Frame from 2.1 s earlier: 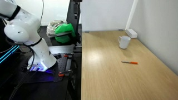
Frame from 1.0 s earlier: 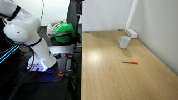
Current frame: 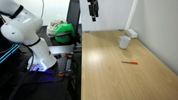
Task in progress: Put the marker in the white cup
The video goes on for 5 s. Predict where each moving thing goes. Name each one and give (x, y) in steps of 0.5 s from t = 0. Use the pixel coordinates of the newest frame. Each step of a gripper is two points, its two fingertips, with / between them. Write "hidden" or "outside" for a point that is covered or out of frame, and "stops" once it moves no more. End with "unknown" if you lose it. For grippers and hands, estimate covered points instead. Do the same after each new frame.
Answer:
gripper: (95, 21)/(97, 17) (105, 24)/(106, 19) (111, 30)/(112, 25) (112, 31)/(112, 26) (117, 37)/(117, 30) (124, 44)/(123, 37) (127, 49)/(125, 42) (127, 54)/(125, 47) (130, 57)/(128, 50) (132, 59)/(129, 52) (132, 61)/(129, 54)

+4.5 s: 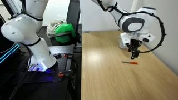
marker with orange cap: (130, 62) (130, 62) (130, 62) (130, 62) (130, 62) (130, 62) (130, 62) (131, 61) (134, 57) (137, 54) (140, 50)
gripper: (132, 59)/(129, 52) (132, 61)/(129, 54) (132, 62)/(128, 55) (130, 63)/(127, 56) (130, 63)/(127, 56) (130, 64)/(127, 57) (128, 64)/(126, 60) (127, 63)/(127, 62) (130, 60)/(129, 59) (134, 55)/(134, 54) (138, 51)/(137, 50)

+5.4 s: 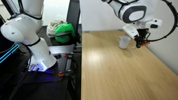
marker with orange cap: (141, 46) (139, 40) (137, 38) (135, 36) (134, 35) (132, 33) (130, 32) (128, 31) (127, 31) (126, 31) (126, 31)
gripper: (139, 48)/(138, 47) (137, 42)/(136, 41) (136, 38)/(134, 38) (134, 38)/(132, 37) (132, 37)/(131, 36) (131, 35)/(130, 35) (130, 33)/(129, 33) (128, 32)/(126, 32) (126, 32)/(125, 32) stops

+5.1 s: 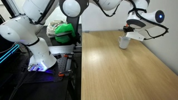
marker with orange cap: (125, 31) (125, 31) (124, 31) (124, 31) (124, 31) (124, 31) (124, 36) (124, 41) stops
gripper: (126, 32)/(125, 32) (125, 33)/(124, 33) (124, 35)/(123, 35) (124, 33)/(123, 33) (125, 32)/(124, 32) (124, 32)/(124, 32) (125, 33)/(123, 33) (128, 32)/(122, 32) (132, 30)/(124, 28) (137, 28)/(129, 25) (140, 27)/(132, 23)

